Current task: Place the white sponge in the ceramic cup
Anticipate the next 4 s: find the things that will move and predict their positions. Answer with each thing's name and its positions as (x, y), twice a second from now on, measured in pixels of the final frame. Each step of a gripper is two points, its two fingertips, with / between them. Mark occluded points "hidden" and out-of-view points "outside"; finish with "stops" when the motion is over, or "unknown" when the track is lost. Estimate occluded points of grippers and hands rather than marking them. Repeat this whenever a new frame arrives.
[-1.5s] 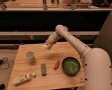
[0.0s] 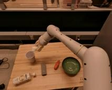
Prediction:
white sponge: (36, 49) (34, 49) (31, 50) (29, 51) (27, 51) (27, 52) (27, 51) (27, 56) (22, 68)
robot's right gripper: (36, 49)/(36, 49) (34, 50)/(34, 49) (31, 51)/(31, 50) (29, 51)/(29, 51) (28, 52)/(27, 51) (27, 54)/(25, 50) (30, 57)/(24, 47) (31, 55)/(26, 46) (29, 54)/(27, 50)

